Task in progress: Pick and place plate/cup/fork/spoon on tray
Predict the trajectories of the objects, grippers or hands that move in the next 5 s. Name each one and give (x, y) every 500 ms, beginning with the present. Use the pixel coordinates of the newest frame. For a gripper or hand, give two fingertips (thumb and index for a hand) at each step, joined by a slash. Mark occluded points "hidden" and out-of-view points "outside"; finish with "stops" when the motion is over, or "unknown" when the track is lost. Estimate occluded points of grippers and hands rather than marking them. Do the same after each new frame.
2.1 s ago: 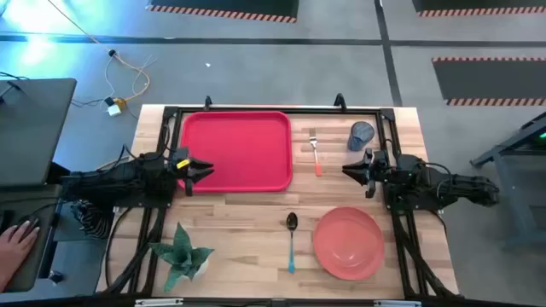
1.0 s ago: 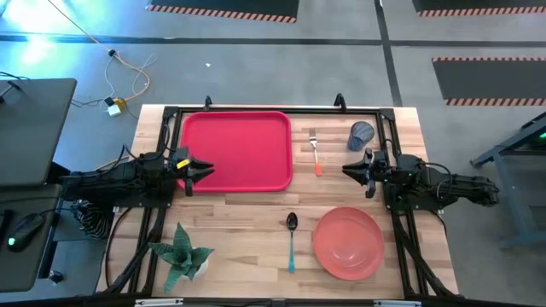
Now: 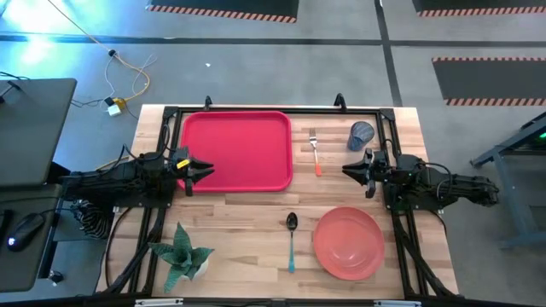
robot's right gripper: (342, 171)/(342, 168) (342, 171)/(342, 168) (342, 171)/(342, 168) (342, 170)/(342, 168) (346, 161)/(345, 159) (367, 138)/(367, 136) (375, 119)/(377, 117) (372, 125)/(375, 123) (363, 133)/(366, 131) (356, 135)/(362, 132) (350, 139)/(355, 136)

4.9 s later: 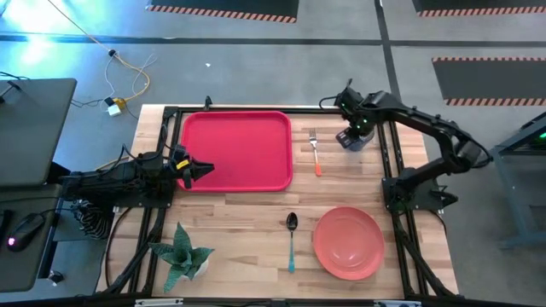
blue translucent cup: (360, 136) (360, 136) (361, 136) (349, 120) (329, 94) (309, 68) (296, 79) (286, 99) (280, 116) (278, 122) (272, 119)
robot's right gripper: (351, 139)/(356, 135) (349, 141)/(354, 137) (353, 137)/(354, 137) (345, 130)/(345, 130) (322, 101)/(322, 101) (309, 75)/(309, 75) (299, 76)/(299, 76) (289, 107)/(289, 107) (286, 127)/(286, 127) (285, 131)/(285, 131) (275, 125)/(275, 125)

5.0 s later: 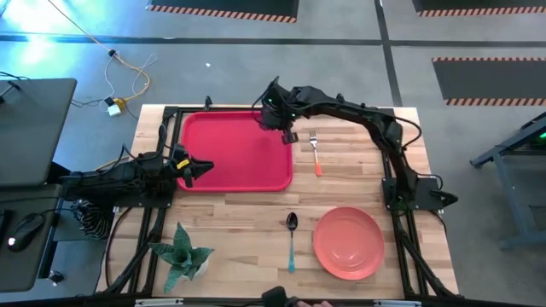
human hand: (298, 305)/(300, 302) (298, 305)/(300, 302) (294, 305)/(297, 300) (290, 305)/(293, 300) (287, 305)/(290, 299) (286, 305)/(288, 299) outside outside outside outside outside
robot's left gripper: (213, 163)/(213, 166) (213, 163)/(213, 166) (213, 163)/(213, 166) (213, 163)/(214, 166) (213, 163)/(214, 166) (213, 163)/(214, 166) (213, 163)/(214, 166) (213, 163)/(214, 166) (212, 161)/(213, 165) (212, 159)/(213, 164) (209, 151)/(209, 156)
robot's right gripper: (275, 125)/(275, 125) (280, 130)/(280, 130) (279, 131)/(279, 130) (276, 131)/(275, 128) (272, 130)/(272, 128) (266, 121)/(266, 118) (266, 121)/(266, 118) (279, 151)/(279, 149) (284, 171)/(286, 168) (289, 173)/(291, 170) (317, 168)/(318, 165)

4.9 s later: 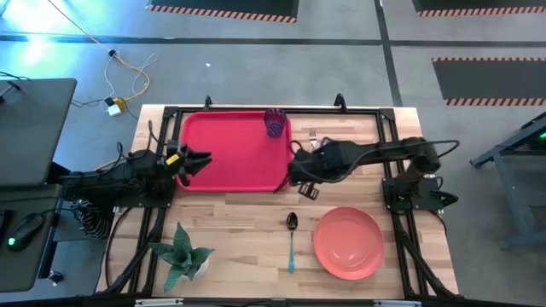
robot's left gripper: (211, 154)/(211, 159) (208, 141)/(208, 147) (220, 125)/(222, 131) (226, 111)/(230, 117) (240, 102)/(244, 109) (246, 120)/(250, 126) (244, 130)/(249, 135) (239, 129)/(244, 134) stops
robot's right gripper: (313, 169)/(314, 166) (330, 163)/(332, 160) (335, 156)/(337, 154) (336, 152)/(338, 151) (336, 150)/(339, 149) (335, 142)/(339, 140) (328, 136)/(334, 135) (320, 146)/(325, 145) (313, 151)/(318, 150) stops

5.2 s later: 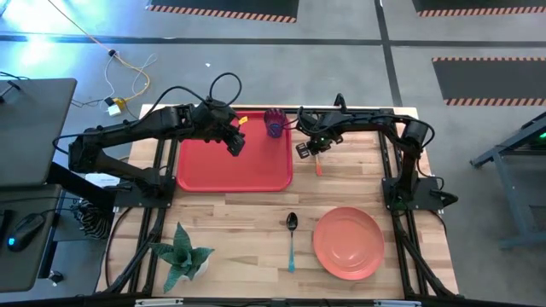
fork with orange handle: (316, 153) (319, 153) (320, 145) (316, 145) (299, 158) (284, 178) (268, 197) (266, 214) (267, 229) (269, 231) (271, 232)
robot's left gripper: (239, 129)/(244, 134) (238, 130)/(243, 135) (231, 135)/(236, 140) (218, 135)/(224, 141) stops
robot's right gripper: (314, 152)/(316, 151) (316, 151)/(316, 151) (318, 141)/(318, 141) (316, 140)/(317, 140) (300, 157)/(300, 157) (283, 176)/(283, 176) (263, 195)/(263, 195) (262, 212)/(262, 212) (265, 227)/(265, 227) (271, 226)/(271, 226) (273, 228)/(273, 228)

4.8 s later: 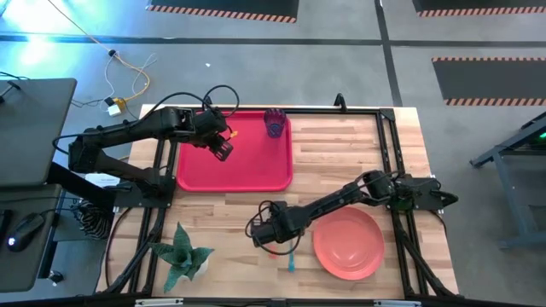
robot's left gripper: (216, 136)/(222, 141) (216, 136)/(222, 141) (216, 136)/(222, 141) (216, 136)/(222, 142) (217, 136)/(221, 142) (217, 137)/(222, 143) (221, 142)/(227, 146) (235, 150)/(241, 152) (254, 163)/(259, 163) (271, 188)/(276, 190) (281, 191)/(286, 192)
robot's right gripper: (272, 228)/(272, 228) (272, 228)/(273, 228) (271, 227)/(273, 227) (272, 225)/(277, 225) (278, 199)/(283, 198) (283, 169)/(287, 167) (300, 132)/(305, 127) (343, 128)/(348, 124) (362, 133)/(367, 130) stops

